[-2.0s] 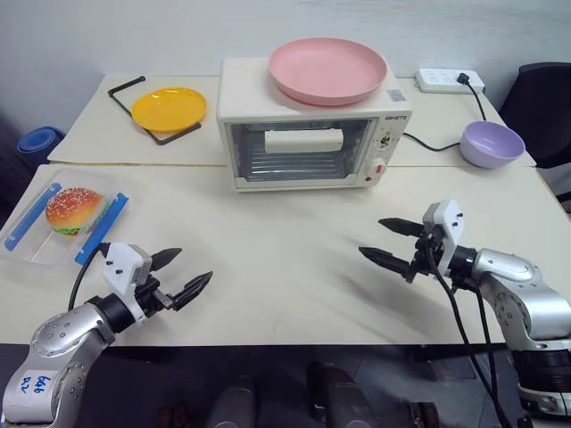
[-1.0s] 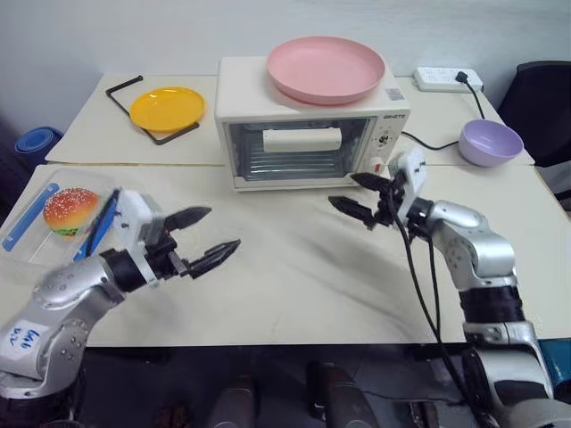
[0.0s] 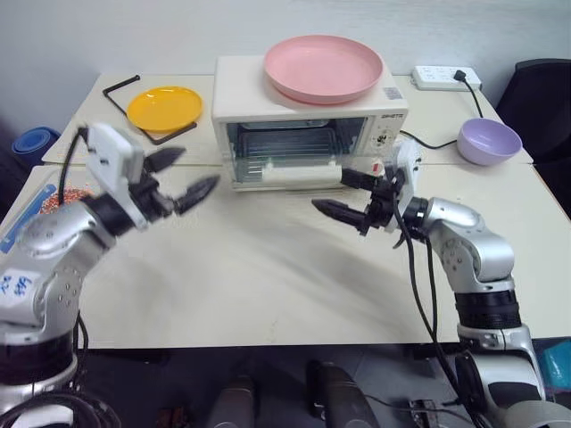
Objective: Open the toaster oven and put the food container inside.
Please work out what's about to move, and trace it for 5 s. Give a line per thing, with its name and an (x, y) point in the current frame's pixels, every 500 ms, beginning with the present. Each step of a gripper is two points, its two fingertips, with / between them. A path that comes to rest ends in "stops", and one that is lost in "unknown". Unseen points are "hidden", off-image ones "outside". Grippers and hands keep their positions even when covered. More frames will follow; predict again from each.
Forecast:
glass toaster oven door with white handle: (302, 172) (296, 183) (297, 199) (291, 218) stops
clear food container with blue clips: (59, 226) (59, 226) (59, 226) (59, 226) (59, 226) (59, 226) (59, 226) (59, 226) (131, 213) (220, 198) (269, 217)
toy hamburger with sesame bun: (66, 214) (66, 214) (66, 214) (66, 214) (66, 214) (66, 214) (66, 214) (66, 214) (138, 208) (228, 201) (277, 222)
left gripper: (186, 149)/(219, 177) (228, 161)/(235, 170) (245, 198)/(246, 202) (221, 239)/(226, 243) (134, 233)/(153, 243) (9, 266)/(13, 271) (20, 260)/(22, 265) (32, 257)/(34, 260) (94, 226)/(96, 230) (174, 192)/(176, 196) (224, 188)/(224, 193)
right gripper: (332, 174)/(311, 202) (327, 194)/(307, 221) (343, 208)/(325, 238) (361, 214)/(347, 249) (327, 205)/(320, 245) (304, 206)/(301, 244) (312, 209)/(306, 247) (318, 208)/(308, 247) (334, 205)/(322, 242) (353, 201)/(338, 237) (376, 199)/(357, 232)

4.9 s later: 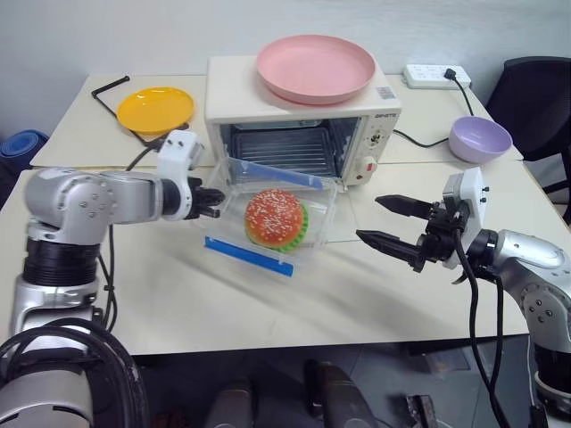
glass toaster oven door with white handle: (291, 218) (291, 218) (291, 218) (291, 218) (291, 218) (291, 218) (291, 218) (291, 218) (291, 218) (289, 216) (289, 166)
clear food container with blue clips: (268, 216) (276, 223) (284, 226) (284, 226) (284, 226) (285, 202) (290, 163) (287, 160) (285, 158) (285, 158) (287, 149)
toy hamburger with sesame bun: (276, 219) (284, 230) (291, 235) (291, 235) (291, 235) (295, 208) (302, 163) (299, 158) (296, 154) (296, 154) (298, 146)
left gripper: (223, 193)/(224, 198) (226, 167)/(226, 172) (221, 170)/(221, 174) (217, 206)/(217, 209) (227, 264)/(227, 267) (252, 235)/(252, 237) (261, 203)/(261, 206) (221, 202)/(225, 210) (177, 200)/(186, 218) (159, 197)/(175, 232) (151, 190)/(171, 226)
right gripper: (375, 199)/(356, 233) (382, 198)/(361, 228) (381, 213)/(364, 236) (370, 252)/(367, 258) (318, 303)/(318, 307) (314, 253)/(315, 256) (317, 195)/(317, 198) (324, 220)/(324, 222) (334, 249)/(334, 251) (335, 239)/(336, 242) (367, 171)/(367, 174)

